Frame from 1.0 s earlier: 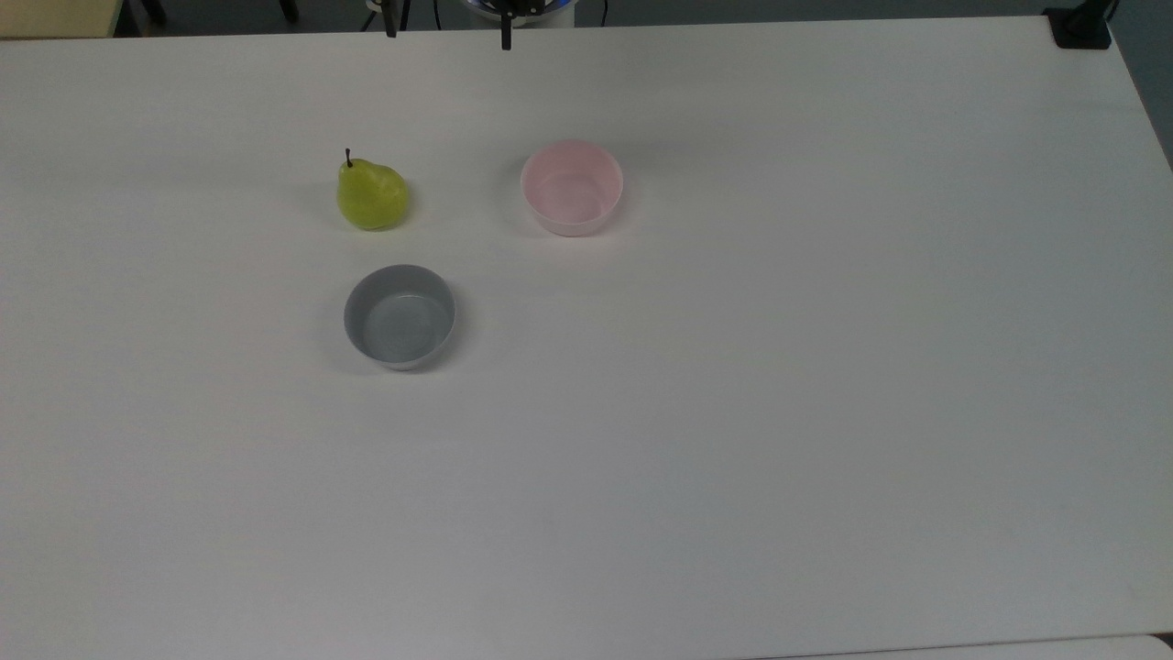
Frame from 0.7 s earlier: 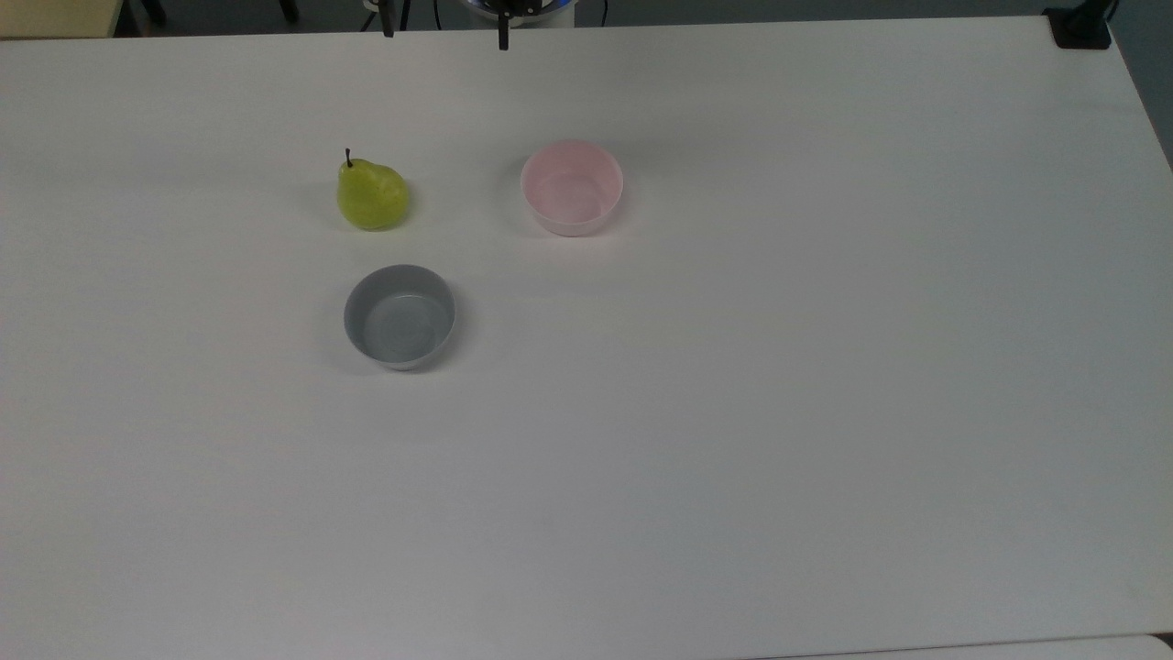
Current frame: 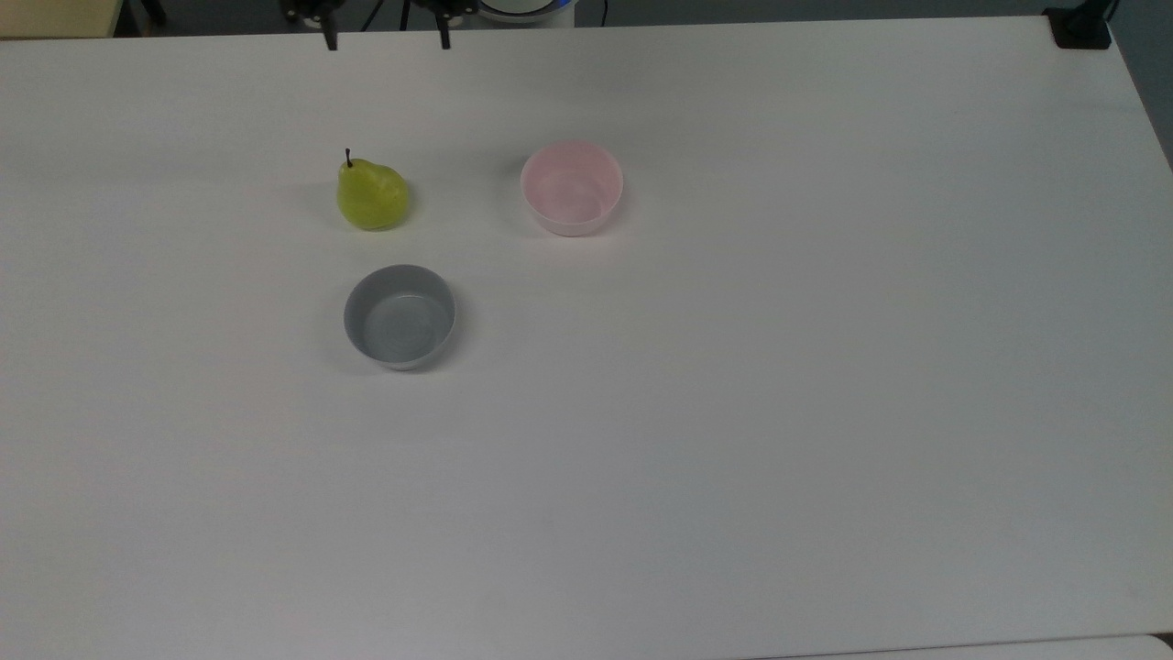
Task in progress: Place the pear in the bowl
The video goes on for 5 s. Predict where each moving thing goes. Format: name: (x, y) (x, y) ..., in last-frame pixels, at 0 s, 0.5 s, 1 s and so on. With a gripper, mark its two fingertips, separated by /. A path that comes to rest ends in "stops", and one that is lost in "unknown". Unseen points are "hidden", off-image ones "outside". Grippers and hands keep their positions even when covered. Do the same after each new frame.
green pear: (372, 194) (372, 194) (372, 194) (372, 194) (368, 197) (357, 179) (361, 99) (459, 74) (564, 106) (577, 161) (576, 183)
gripper: (341, 37)/(444, 36) (308, 98)/(398, 85) (327, 159)/(407, 144) (328, 197)/(404, 183) (334, 202)/(393, 191) (324, 185)/(385, 175) (302, 76)/(373, 65) (427, 69)/(498, 56) (536, 101)/(600, 89) (549, 166)/(607, 154) (550, 186)/(607, 174)

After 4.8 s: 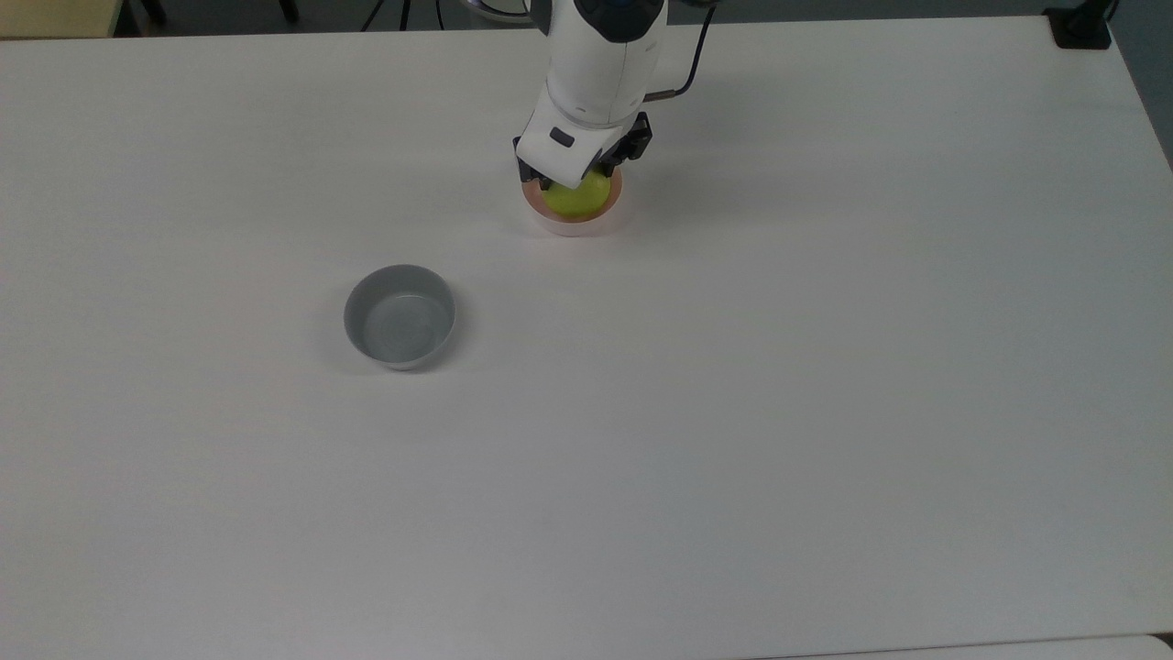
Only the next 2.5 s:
gripper: (550, 185)/(607, 173) (550, 187)/(607, 175) (545, 187)/(613, 173) (528, 162)/(607, 148) (421, 72)/(519, 69) (354, 27)/(460, 32)

